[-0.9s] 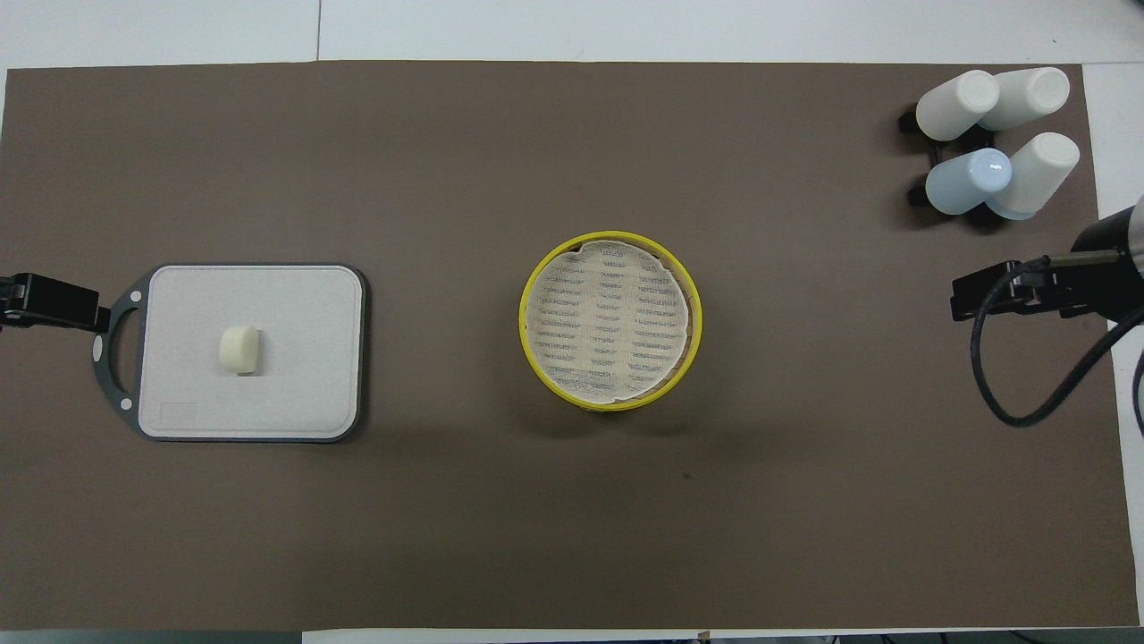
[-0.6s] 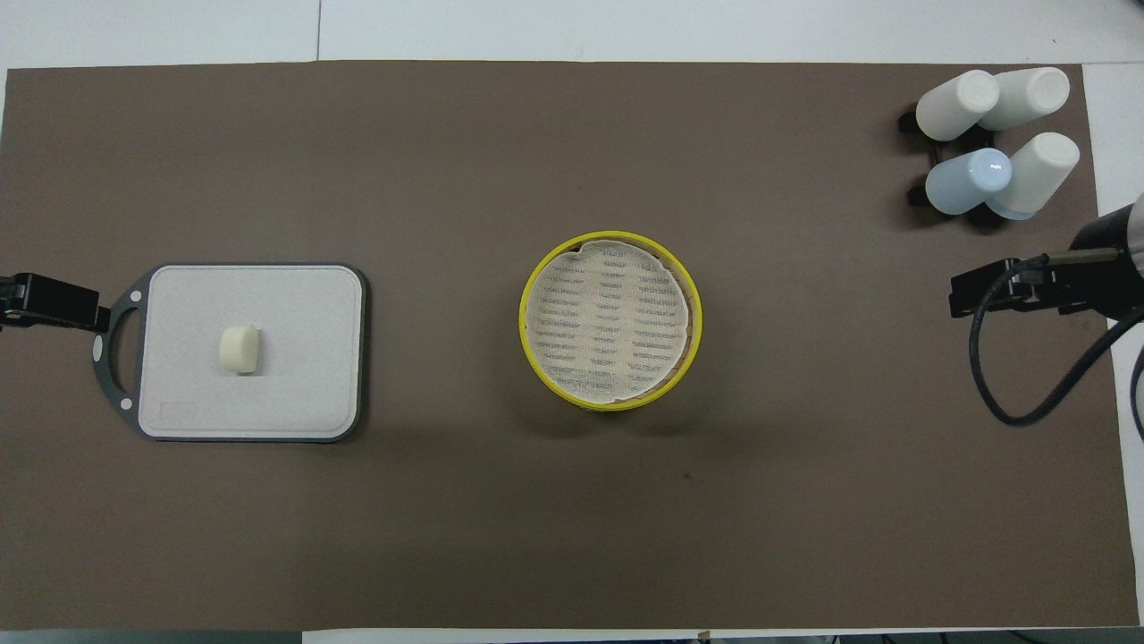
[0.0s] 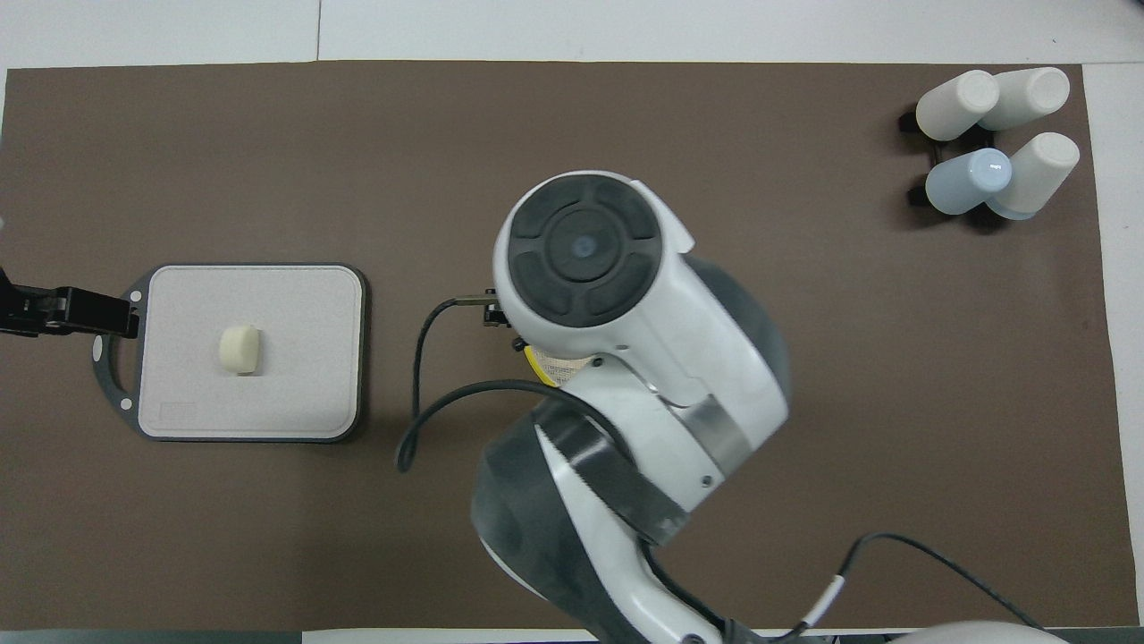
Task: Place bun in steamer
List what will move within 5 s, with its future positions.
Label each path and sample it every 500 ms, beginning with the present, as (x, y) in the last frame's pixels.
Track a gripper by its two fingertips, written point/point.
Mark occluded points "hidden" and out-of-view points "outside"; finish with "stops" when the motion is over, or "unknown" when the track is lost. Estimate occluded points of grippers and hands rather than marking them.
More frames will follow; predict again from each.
small white bun: (240, 349) (240, 349) (240, 349) (246, 344) (297, 286) hidden hidden (595, 318) (595, 318) hidden hidden
yellow-rimmed steamer lid with white liner: (610, 320) (610, 320) (610, 320) (697, 309) (970, 266) (1009, 278) (999, 282) (963, 286) (772, 306) (642, 315) (611, 320)
robot's left gripper: (123, 325)/(28, 325) (237, 364)/(168, 357) (268, 359)/(208, 351) (250, 356)/(235, 354) (293, 290)/(280, 292) (542, 287)/(529, 291) (603, 319)/(582, 322) (588, 298)/(524, 316) (340, 271)/(258, 294) (183, 303)/(92, 309) (164, 314)/(68, 315)
robot's right gripper: (617, 319)/(531, 316) (558, 334)/(488, 332) (542, 356)/(505, 357) (600, 323)/(592, 325) (885, 304)/(877, 307) (938, 317)/(930, 321) (926, 327)/(918, 331) (893, 320)/(884, 323) (579, 332)/(572, 333) (544, 330)/(537, 331) (528, 338)/(521, 339)

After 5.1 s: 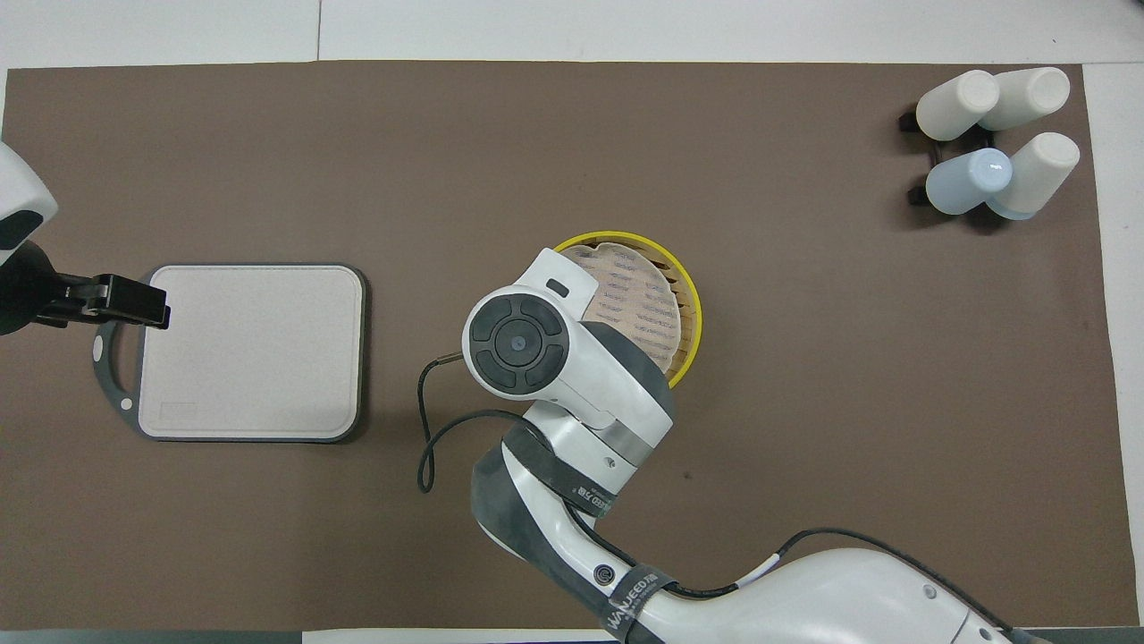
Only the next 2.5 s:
robot's left gripper: (158, 316)/(61, 316) (123, 317)/(24, 317) stops
robot's right gripper: (527, 338)/(521, 339) (529, 337)/(512, 340) (616, 297)/(541, 301) (901, 284)/(805, 283) (967, 310)/(865, 311) (1008, 305)/(906, 301)

